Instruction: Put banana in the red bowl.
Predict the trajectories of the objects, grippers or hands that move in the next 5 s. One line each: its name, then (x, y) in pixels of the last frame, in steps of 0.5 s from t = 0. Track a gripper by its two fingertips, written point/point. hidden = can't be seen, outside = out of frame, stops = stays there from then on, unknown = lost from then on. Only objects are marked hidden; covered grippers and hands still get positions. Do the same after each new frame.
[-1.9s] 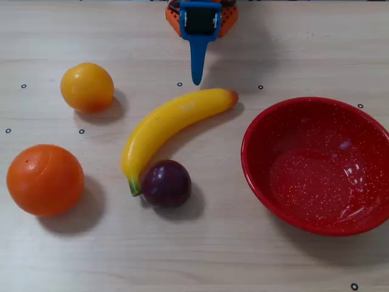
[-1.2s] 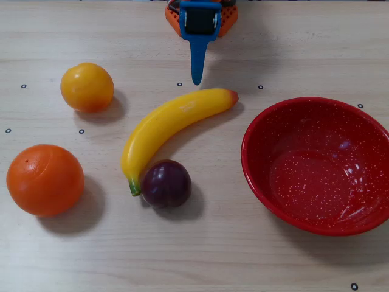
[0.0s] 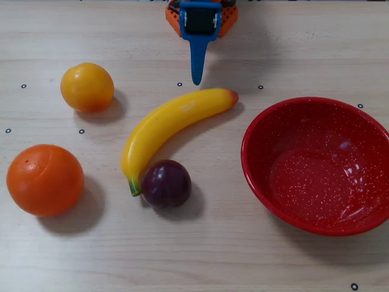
blue gripper: (196, 82)/(197, 84) (196, 82)/(196, 88) (196, 82)/(197, 86) (195, 81)/(197, 83) (185, 72)/(187, 73) (164, 57)/(172, 63) (154, 61)/(177, 82) (151, 75)/(185, 109) (150, 94)/(188, 129) (150, 113)/(191, 149) (148, 125)/(192, 160)

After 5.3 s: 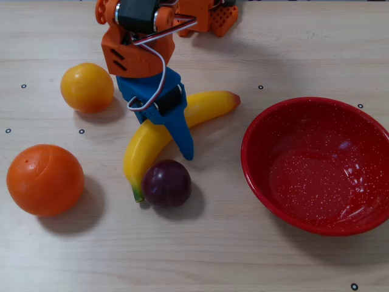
yellow banana: (169, 127) (167, 124) (164, 121) (162, 119) (159, 117) (156, 117) (153, 115) (138, 86) (140, 57) (204, 78) (282, 111)
blue gripper: (146, 125)/(190, 159) (141, 124)/(181, 151) (151, 109)/(186, 134) (151, 111)/(178, 136) (150, 112)/(173, 135) (148, 111)/(171, 135) (145, 109)/(168, 134) (133, 84)/(154, 111) (134, 58)/(153, 83) (188, 77)/(219, 98) (253, 105)/(301, 123)

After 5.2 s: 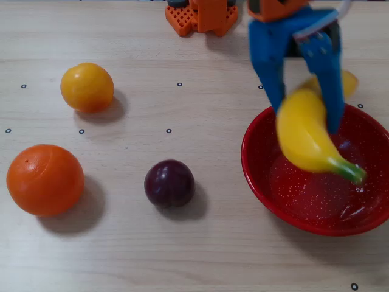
yellow banana: (313, 124) (318, 144) (318, 156) (322, 154) (326, 149) (327, 146) (329, 145) (329, 145) (327, 144) stops
blue gripper: (280, 117)/(333, 133) (291, 132)/(340, 151) (295, 143)/(340, 162) (300, 152)/(353, 167) (290, 145)/(332, 155) (265, 129)/(281, 133) (232, 100)/(236, 100) (218, 80)/(222, 80) (210, 73)/(213, 73) (207, 77)/(209, 77) (203, 80)/(205, 81)

